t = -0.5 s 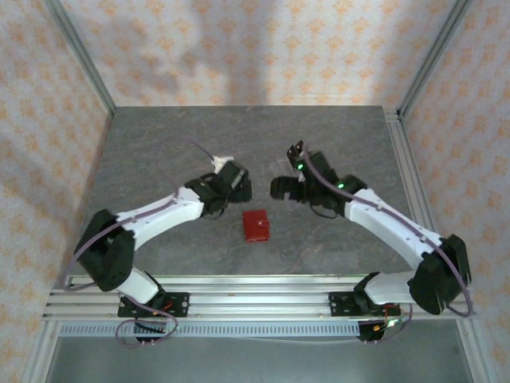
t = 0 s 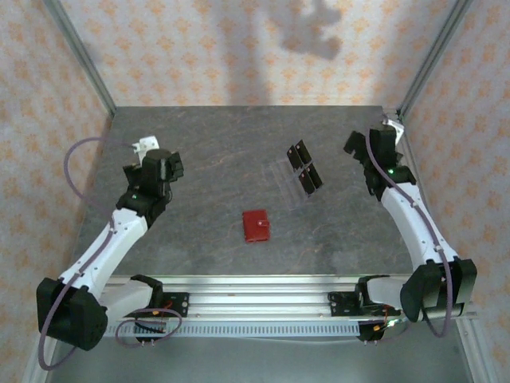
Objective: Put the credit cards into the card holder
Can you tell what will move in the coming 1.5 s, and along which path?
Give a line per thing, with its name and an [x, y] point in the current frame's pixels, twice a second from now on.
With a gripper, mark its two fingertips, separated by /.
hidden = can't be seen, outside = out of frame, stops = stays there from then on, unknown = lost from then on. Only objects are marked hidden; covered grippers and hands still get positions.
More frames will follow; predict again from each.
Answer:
robot's left gripper: [137, 164]/[169, 155] [139, 189]/[168, 184] [154, 181]/[182, 179] [155, 178]/[183, 176]
robot's right gripper: [357, 139]/[385, 153] [359, 173]/[386, 184] [350, 179]/[376, 188] [352, 172]/[377, 182]

